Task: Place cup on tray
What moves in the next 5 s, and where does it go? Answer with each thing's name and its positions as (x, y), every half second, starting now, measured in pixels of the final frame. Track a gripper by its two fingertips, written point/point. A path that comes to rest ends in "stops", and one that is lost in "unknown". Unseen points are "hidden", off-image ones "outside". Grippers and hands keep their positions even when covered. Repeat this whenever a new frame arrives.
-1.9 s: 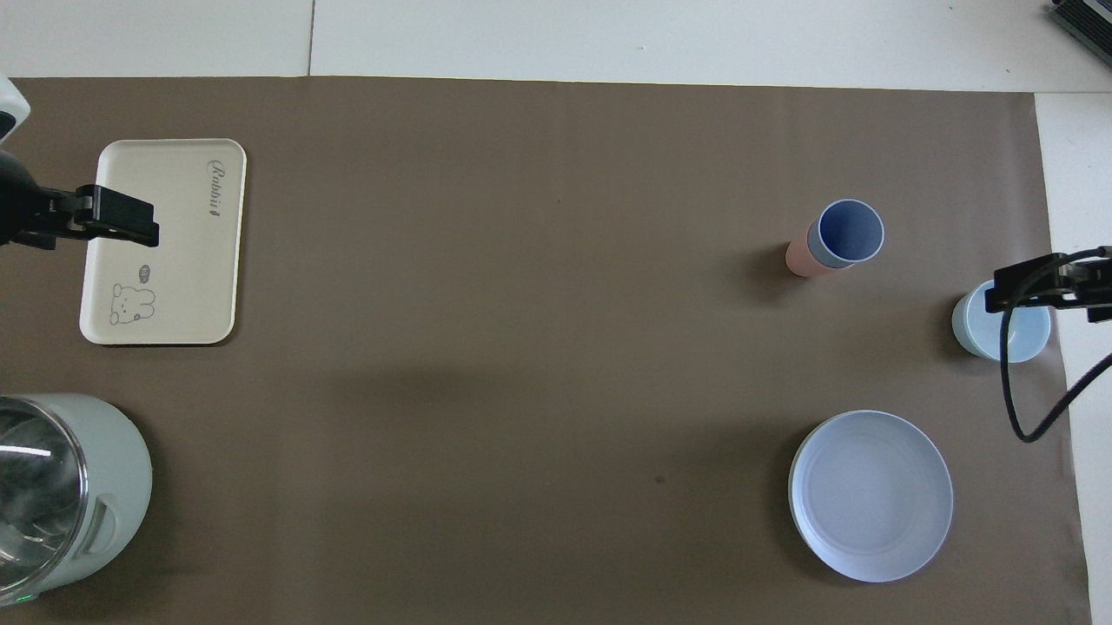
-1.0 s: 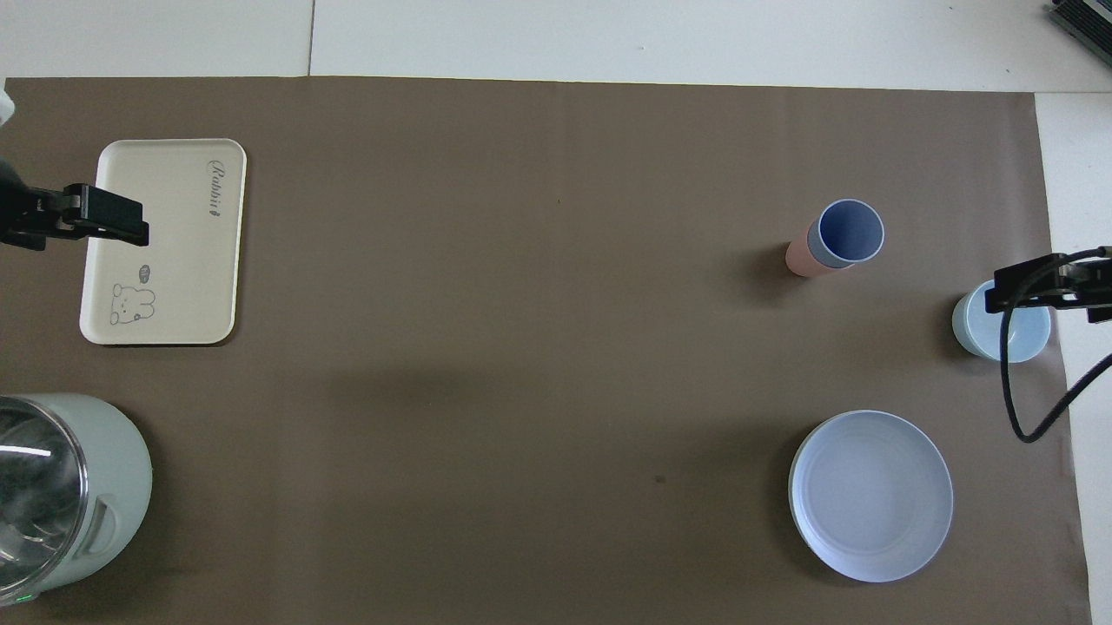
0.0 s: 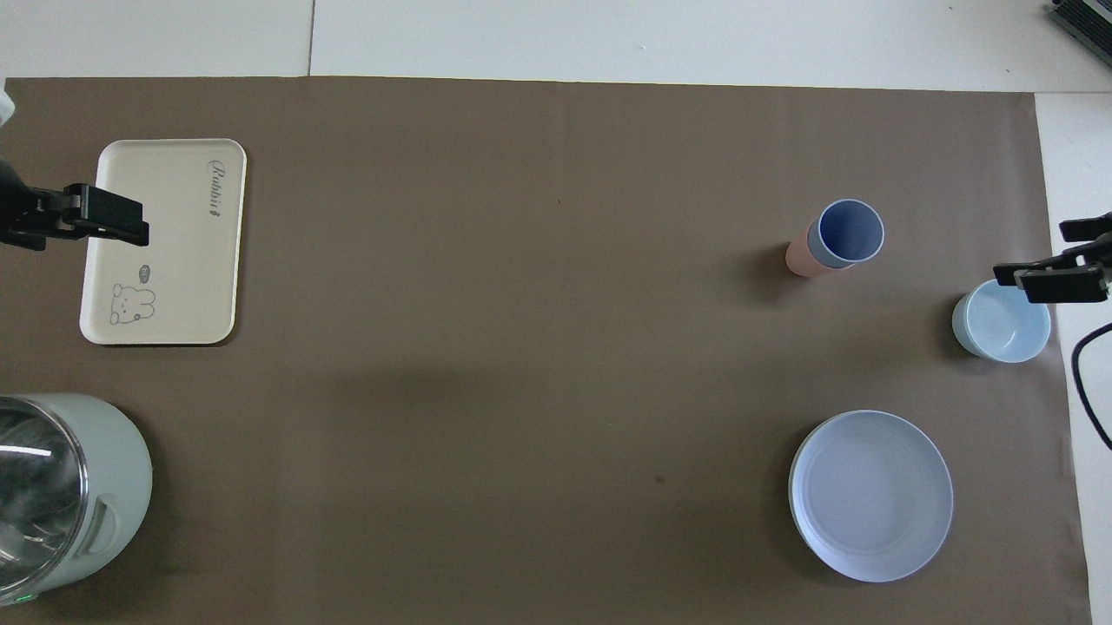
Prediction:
blue ribbed cup: (837, 236) (837, 236) (837, 236) (837, 236) (837, 236) (837, 236) (837, 236) (836, 236) (841, 228) (844, 201) (810, 170)
pink cup: (824, 245) (824, 245) (824, 245) (824, 245) (824, 245) (824, 245) (824, 245) (822, 245) (826, 239) (827, 218) (797, 195)
robot's left gripper: (138, 234)/(40, 239) (138, 234)/(40, 239) (138, 234)/(40, 239) (138, 234)/(40, 239) (138, 234)/(40, 239) (138, 234)/(40, 239) (139, 235)/(41, 240) (142, 235)/(44, 240) (139, 233)/(41, 237) (160, 222)/(69, 229) (285, 164)/(216, 192)
robot's right gripper: (1063, 231)/(1001, 271) (963, 224)/(930, 275) (915, 227)/(889, 279) (871, 231)/(847, 281) (855, 227)/(831, 275) (838, 225)/(814, 274) (836, 223)/(812, 272) (831, 221)/(806, 270) (828, 222)/(805, 264) (841, 194)/(813, 234) (815, 174)/(776, 205)

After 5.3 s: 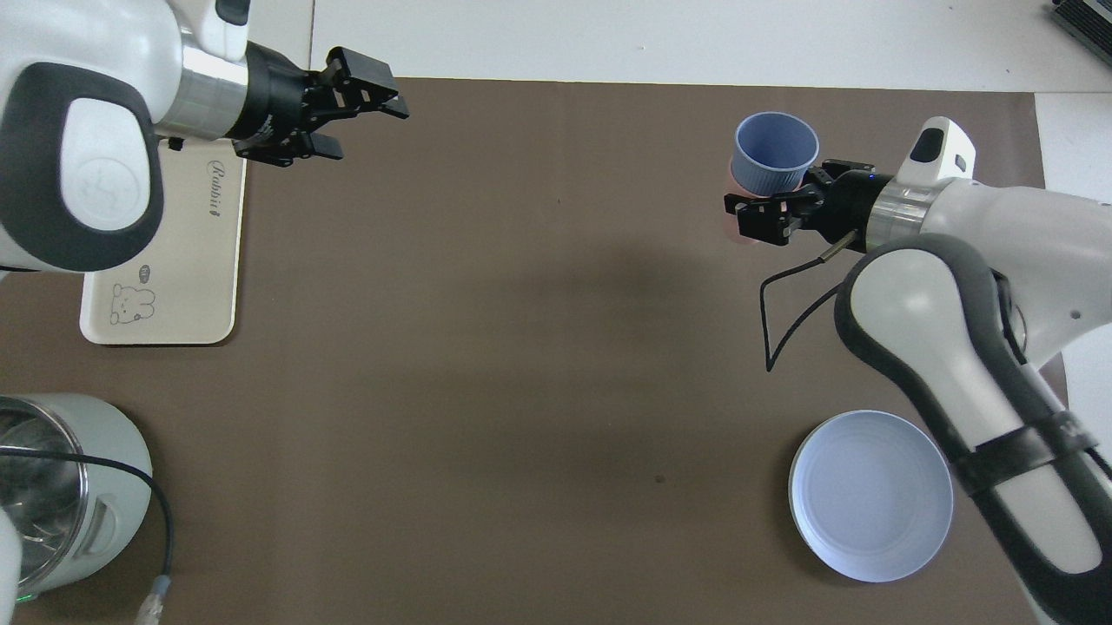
blue ribbed cup: (771, 160) (669, 191) (616, 214) (603, 219) (605, 218) (585, 194) (411, 152) (169, 109) (110, 188) (128, 211) (142, 215)
pink cup: (763, 189) (667, 221) (618, 240) (606, 245) (606, 245) (606, 245) (633, 224) (674, 193) (742, 170) (797, 173) (835, 185)
robot's left gripper: (405, 104)/(345, 144) (514, 86)/(468, 123) (591, 143)/(553, 167) (591, 205)/(549, 220) (586, 228)/(576, 231) (569, 212)/(564, 214) (392, 128)/(387, 132) (133, 113)/(127, 115) (58, 201)/(53, 202) (109, 205)/(80, 211) (111, 162)/(40, 168)
robot's right gripper: (772, 175)/(725, 202) (698, 204)/(642, 228) (643, 233)/(585, 254) (639, 233)/(581, 255) (642, 232)/(584, 254) (640, 232)/(582, 254) (640, 231)/(582, 253) (706, 178)/(648, 202) (759, 150)/(708, 174) (827, 150)/(788, 175) (837, 162)/(803, 190)

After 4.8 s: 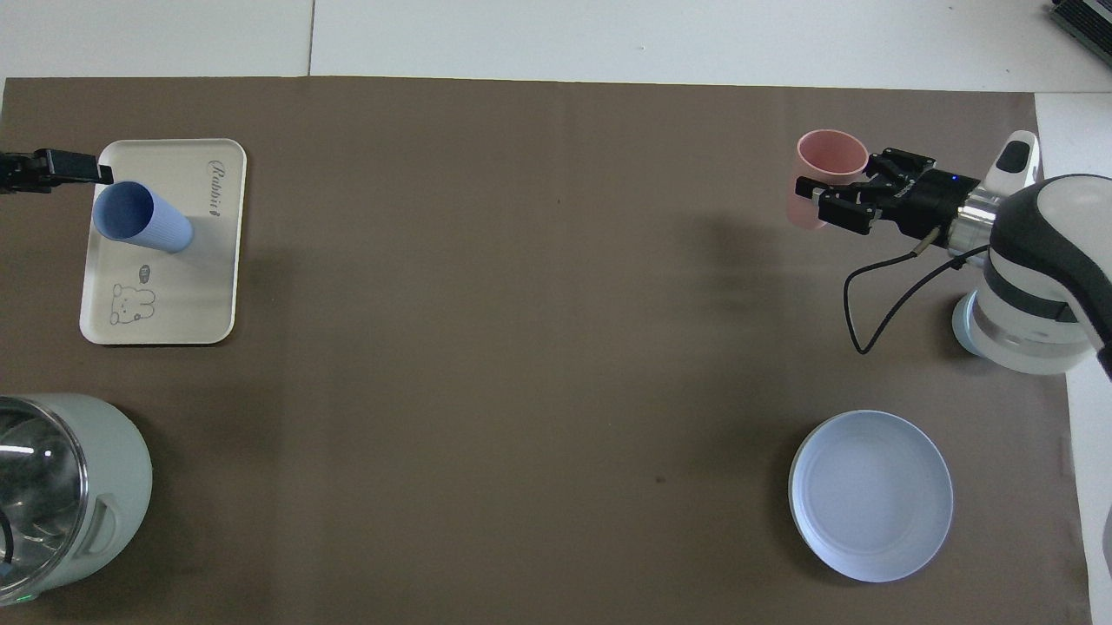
pink cup: (827, 177) (844, 195) (846, 213) (833, 223) (828, 230) stops
robot's left gripper: (101, 174)/(42, 183) (183, 182)/(104, 186) (144, 262)/(45, 266) (143, 288)/(46, 293) (147, 258)/(49, 262) (131, 250)/(28, 253) (128, 273)/(23, 275) (133, 288)/(31, 291) (118, 293)/(16, 298) (124, 295)/(25, 301) (129, 295)/(29, 300)
robot's right gripper: (834, 157)/(798, 183) (849, 175)/(821, 205) (851, 192)/(826, 225) (835, 197)/(811, 236) (829, 207)/(805, 248) (834, 208)/(808, 255) (840, 199)/(814, 247) (870, 177)/(841, 221) (893, 175)/(852, 209) (962, 187)/(904, 211) (944, 220)/(868, 231)

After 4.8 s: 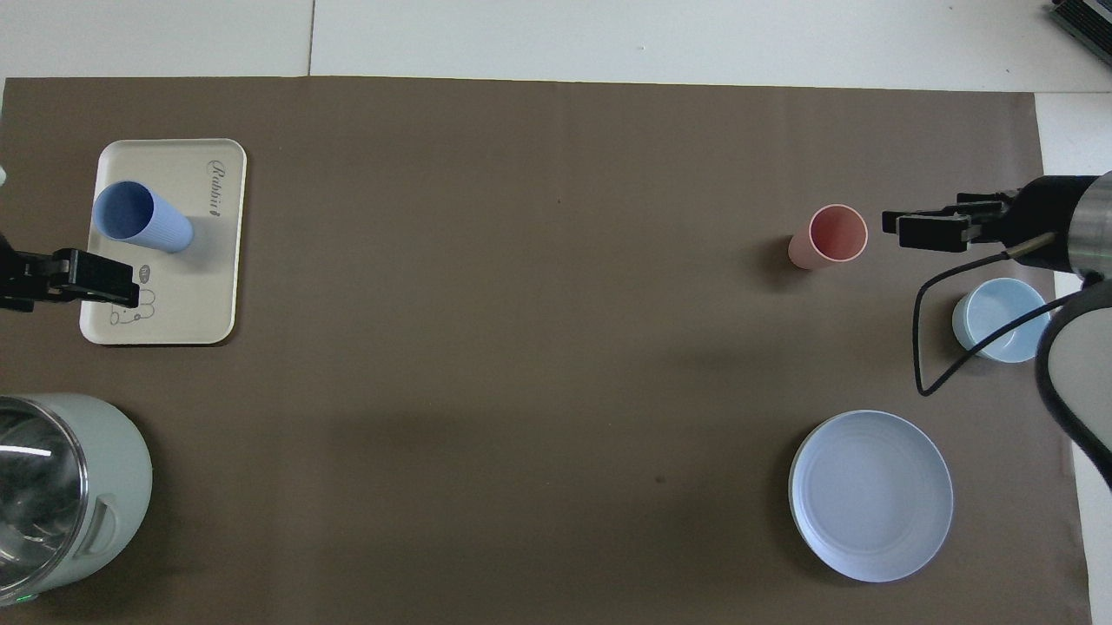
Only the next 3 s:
robot's left gripper: (128, 295)/(29, 301) (125, 287)/(25, 290) (123, 277)/(26, 280) (124, 278)/(27, 281) (125, 278)/(28, 281) (126, 279)/(30, 281) (128, 249)/(38, 255)
robot's right gripper: (958, 202)/(887, 219) (972, 245)/(886, 249) (1050, 286)/(956, 283) (1098, 317)/(1004, 308) (1096, 317)/(1002, 309) (1080, 315)/(985, 309) (1078, 314)/(982, 310)

